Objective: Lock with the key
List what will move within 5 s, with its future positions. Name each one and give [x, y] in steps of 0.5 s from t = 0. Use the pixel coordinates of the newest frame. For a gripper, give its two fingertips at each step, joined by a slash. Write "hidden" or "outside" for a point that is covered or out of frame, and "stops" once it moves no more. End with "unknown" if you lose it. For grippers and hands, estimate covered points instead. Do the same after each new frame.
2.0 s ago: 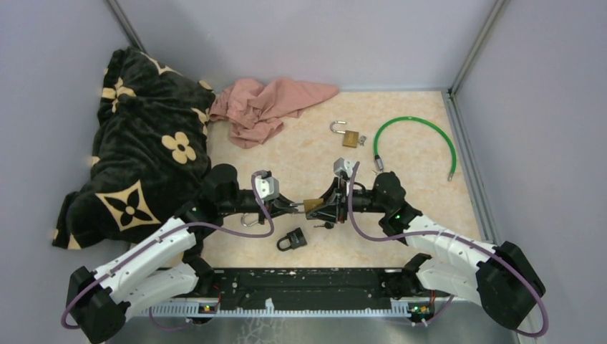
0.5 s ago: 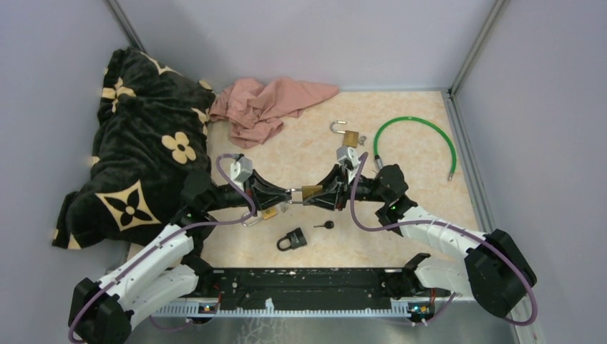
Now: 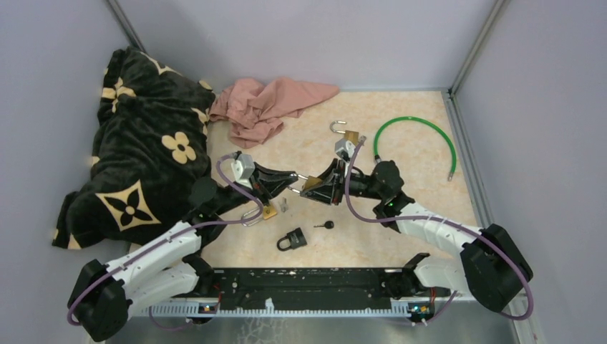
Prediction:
brass padlock: [307, 185] [309, 182] [305, 166] [302, 155] [299, 144] [305, 151] [302, 177] [291, 206] [291, 210] [284, 194] [290, 200]
small silver keys: hidden hidden [324, 179] [322, 168] [317, 158] hidden hidden [303, 217] [307, 218] [310, 205] [316, 192]
robot's left gripper: [299, 178]/[299, 178] [299, 176]/[299, 176] [293, 160]/[293, 160] [291, 149]/[291, 149] [289, 139]/[289, 139] [290, 142]/[290, 142] [300, 194]/[300, 194] [285, 200]/[285, 200] [286, 204]/[286, 204] [278, 191]/[278, 191] [283, 189]/[283, 189]
robot's right gripper: [300, 191]/[300, 187] [304, 183]/[305, 180] [296, 164]/[297, 161] [292, 153]/[293, 150] [288, 144]/[289, 140] [290, 146]/[291, 142] [303, 205]/[309, 184] [311, 225]/[315, 206] [300, 212]/[301, 206] [307, 205]/[307, 205] [315, 190]/[315, 190]

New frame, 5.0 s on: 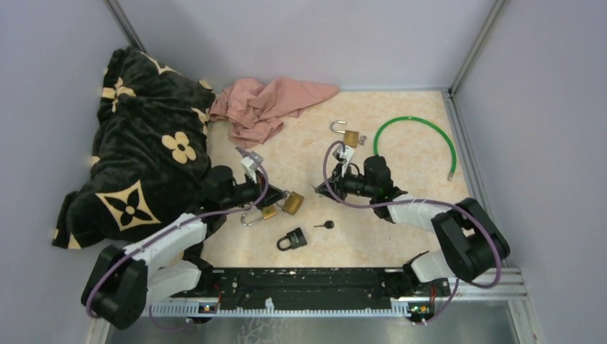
brass padlock: [290, 201] [299, 205] stops
brass padlock: [347, 136] [347, 136] [347, 136] [347, 136] [347, 136] [347, 136] [346, 135] [340, 150] [333, 176] [330, 185] [328, 184]
robot's left gripper: [286, 193]/[286, 193] [296, 188]/[304, 192] [277, 162]/[296, 178] [255, 168]/[276, 181] [243, 171]/[264, 181] [243, 171]/[263, 181] [243, 171]/[263, 181] [253, 176]/[270, 193] [311, 170]/[310, 194] [322, 177]/[321, 183] [322, 177]/[322, 177]
robot's right gripper: [316, 189]/[316, 188] [325, 196]/[325, 195] [318, 185]/[319, 185] [303, 188]/[321, 177] [340, 128]/[358, 126] [342, 137]/[360, 137] [342, 143]/[358, 144] [343, 150]/[354, 149] [334, 185]/[344, 185] [334, 193]/[344, 192] [329, 190]/[349, 187]

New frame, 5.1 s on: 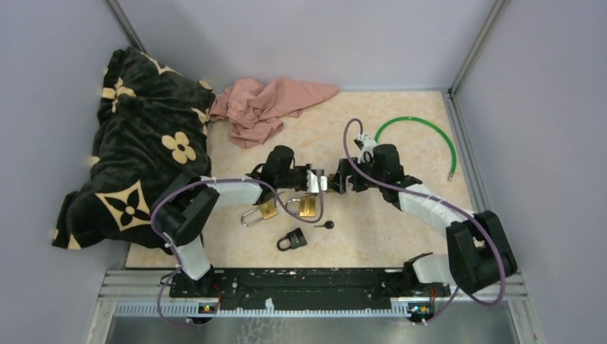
brass padlock: [328, 183] [320, 168] [311, 195] [306, 194] [305, 190] [304, 189] [306, 183] [309, 170] [315, 152] [314, 140] [305, 121]
small silver keys: hidden [339, 173] [331, 198] hidden hidden hidden hidden hidden hidden hidden hidden
robot's left gripper: [321, 175]/[321, 175] [308, 169]/[308, 169] [299, 194]/[299, 194] [295, 195]/[295, 195] [291, 192]/[292, 196] [291, 191]/[292, 197] [294, 191]/[294, 191] [302, 177]/[302, 177] [306, 153]/[306, 153] [306, 138]/[306, 138] [292, 118]/[292, 118]
robot's right gripper: [328, 184]/[348, 180] [332, 182]/[344, 161] [306, 206]/[307, 185] [303, 198]/[303, 195] [305, 189]/[305, 185] [305, 189]/[305, 186] [304, 188]/[304, 184] [304, 173]/[305, 169] [307, 155]/[308, 151] [303, 141]/[304, 137] [291, 123]/[293, 118]

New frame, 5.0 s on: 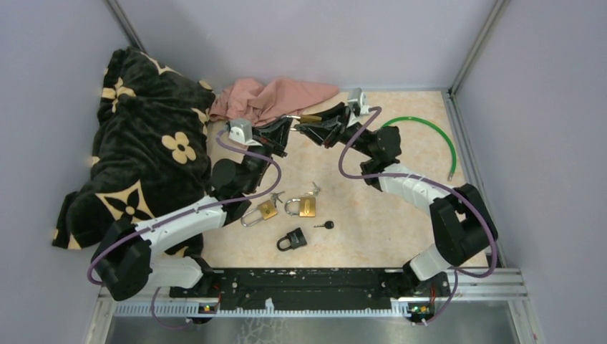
brass padlock: [305, 122] [297, 119] [312, 129] [318, 142] [307, 176] [298, 195] [296, 200] [285, 190] [247, 179] [240, 184] [242, 188]
small silver keys: hidden hidden hidden hidden hidden [315, 201] [316, 202] [329, 184] [295, 172] [257, 187] [258, 191]
robot's left gripper: [295, 119]/[295, 119] [280, 116]/[280, 116] [308, 135]/[308, 135] [314, 153]/[314, 153] [302, 184]/[302, 184] [285, 203]/[285, 203] [284, 206]/[284, 206] [272, 194]/[272, 194] [247, 181]/[247, 181] [231, 196]/[243, 188] [221, 184]/[243, 178]
robot's right gripper: [293, 124]/[294, 120] [281, 120]/[282, 116] [303, 134]/[303, 129] [307, 146]/[307, 141] [304, 184]/[304, 164] [317, 203]/[317, 184] [309, 200]/[309, 197] [328, 184]/[328, 183] [298, 171]/[299, 171] [248, 184]/[248, 184] [249, 184]/[262, 179]

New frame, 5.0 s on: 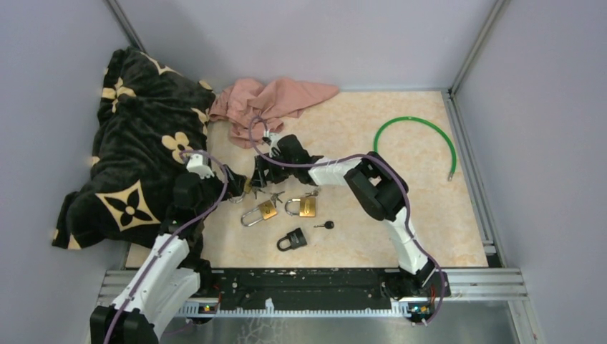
green cable lock: [414, 143] [414, 143] [414, 143] [410, 143] [374, 145] [350, 160] [348, 158] [341, 157] [330, 159] [326, 161] [326, 166]
robot's left gripper: [221, 180]/[243, 176] [230, 161]/[250, 180] [242, 172]/[261, 183] [245, 169]/[263, 180] [262, 171]/[275, 183] [313, 127]/[329, 139] [330, 142]/[331, 143] [327, 131]/[329, 133] [320, 128]/[321, 131] [314, 130]/[315, 133] [309, 145]/[310, 149]
robot's right gripper: [250, 183]/[265, 178] [370, 119]/[392, 121] [445, 160]/[467, 169] [449, 165]/[450, 166] [412, 144]/[413, 144] [392, 156]/[393, 155] [389, 147]/[390, 147] [373, 152]/[401, 147] [361, 147]/[382, 134] [356, 161]/[360, 158] [350, 150]/[352, 149]

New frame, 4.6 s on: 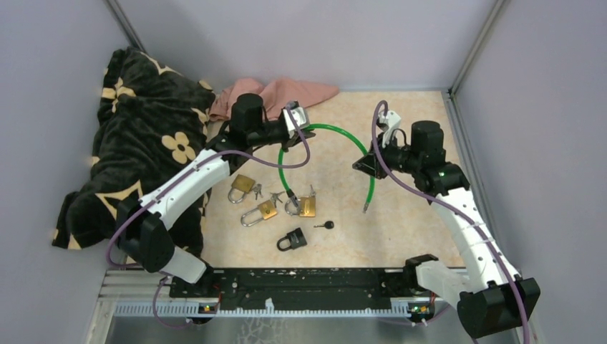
green cable lock: [325, 162] [326, 167] [319, 159] [309, 149] [285, 132] [262, 128] [259, 128] [257, 128] [254, 126] stops
robot's left gripper: [314, 130]/[315, 133] [307, 151]/[309, 156] [304, 172]/[308, 185] [304, 181]/[305, 184] [297, 155]/[298, 159] [287, 152]/[289, 156] [286, 153]/[287, 157] [285, 150]/[286, 154] [282, 145]/[285, 149] [281, 145]/[283, 148] [276, 141]/[279, 144]
robot's right gripper: [355, 163]/[357, 162] [348, 148]/[349, 146] [342, 140]/[343, 138] [341, 131]/[343, 129] [310, 117]/[311, 115] [282, 106]/[283, 103] [281, 108]/[282, 105] [276, 108]/[277, 105] [273, 108]/[274, 105] [266, 125]/[275, 110] [271, 140]/[283, 111]

